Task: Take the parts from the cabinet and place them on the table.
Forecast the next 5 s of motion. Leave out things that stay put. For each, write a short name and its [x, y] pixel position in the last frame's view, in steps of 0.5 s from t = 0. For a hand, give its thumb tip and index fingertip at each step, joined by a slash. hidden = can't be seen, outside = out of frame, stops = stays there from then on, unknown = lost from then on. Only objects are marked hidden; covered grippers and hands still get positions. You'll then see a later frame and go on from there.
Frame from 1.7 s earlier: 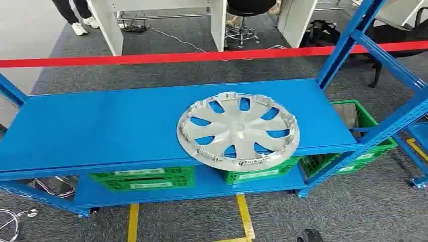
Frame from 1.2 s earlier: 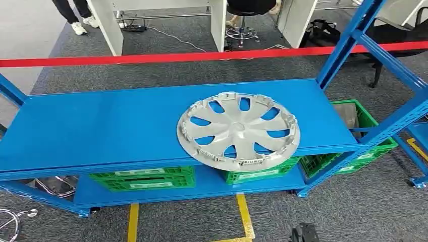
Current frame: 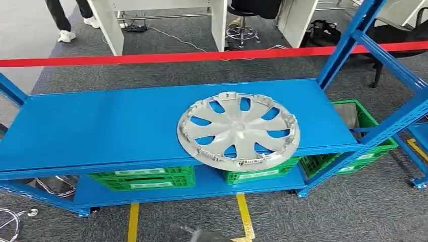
right robot hand: [191, 241]/[181, 227] [178, 222]/[165, 201] [165, 204]/[150, 174] [172, 197]/[153, 168] [183, 193]/[161, 166] [195, 186]/[176, 161] [209, 176]/[195, 154] [212, 174]/[197, 153] [214, 172]/[198, 151] [216, 170]/[199, 149] [226, 167]/[209, 150]

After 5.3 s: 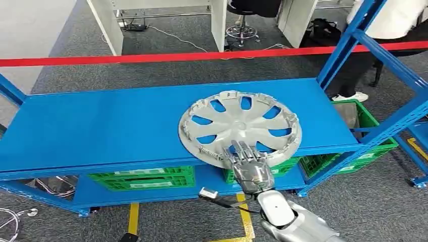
grey plastic hubcap: [240, 130] [240, 130] [240, 130] [240, 130] [243, 129] [184, 118] [209, 139] [215, 147] [210, 150] [206, 152] [201, 153]
right robot hand: [236, 164]/[223, 148] [237, 162]/[225, 146] [238, 162]/[225, 149] [242, 164]/[232, 153] [248, 158]/[240, 145] [241, 169]/[225, 148] [255, 175]/[238, 148] [259, 179]/[240, 151] [255, 182]/[236, 154] [253, 183]/[233, 154] [251, 185]/[231, 155]

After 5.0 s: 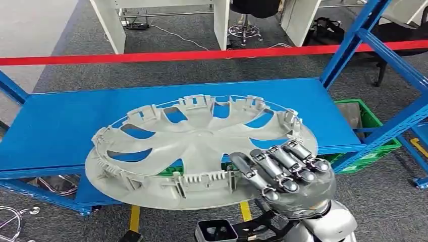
grey plastic hubcap: [201, 153] [201, 152] [199, 152] [200, 151] [208, 150] [225, 148] [235, 147] [239, 150] [245, 151] stops
right robot hand: [251, 185]/[231, 155] [253, 182]/[234, 152] [252, 181]/[233, 151] [256, 181]/[238, 150] [266, 181]/[250, 149] [284, 182]/[270, 150] [292, 180]/[278, 149] [296, 183]/[283, 151] [304, 185]/[292, 153] [309, 185]/[296, 152] [309, 184]/[296, 152]

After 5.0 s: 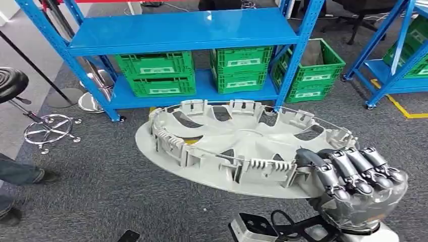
grey plastic hubcap: [247, 150] [247, 150] [247, 149] [248, 148] [245, 144] [241, 144] [240, 144] [237, 147] [239, 147] [242, 147] [245, 145]
right robot hand: [309, 184]/[296, 152] [310, 184]/[298, 151] [309, 183]/[297, 150] [311, 182]/[300, 149] [316, 180]/[305, 146] [316, 180]/[304, 146] [314, 180]/[302, 147] [310, 183]/[297, 150] stops

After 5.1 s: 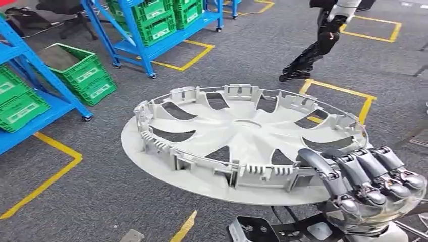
grey plastic hubcap: [246, 145] [250, 144] [254, 142] [257, 142] [252, 141] [254, 143] [256, 144] [257, 144] [259, 145] [263, 146] [259, 147]
right robot hand: [313, 186]/[298, 152] [317, 185]/[303, 152] [321, 184]/[307, 151] [325, 185]/[311, 152] [322, 184]/[307, 151] [322, 187]/[306, 154] [325, 188]/[309, 155] [328, 190]/[312, 156] [331, 191]/[315, 158] stops

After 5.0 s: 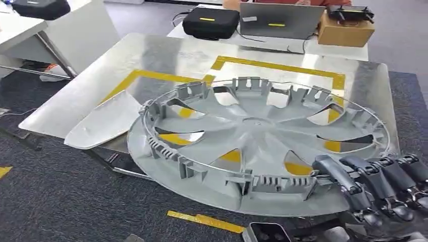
grey plastic hubcap: [259, 147] [262, 147] [264, 147] [265, 147] [272, 142] [289, 134] [303, 132] [292, 128] [289, 129] [290, 133] [272, 131]
right robot hand: [330, 193]/[315, 159] [335, 193]/[319, 160] [338, 194]/[322, 161] [337, 195]/[322, 162] [338, 185]/[324, 153] [339, 163]/[327, 138] [333, 151]/[321, 132] [314, 145]/[298, 125] [306, 145]/[290, 126] [310, 148]/[296, 119] [294, 157]/[302, 113]

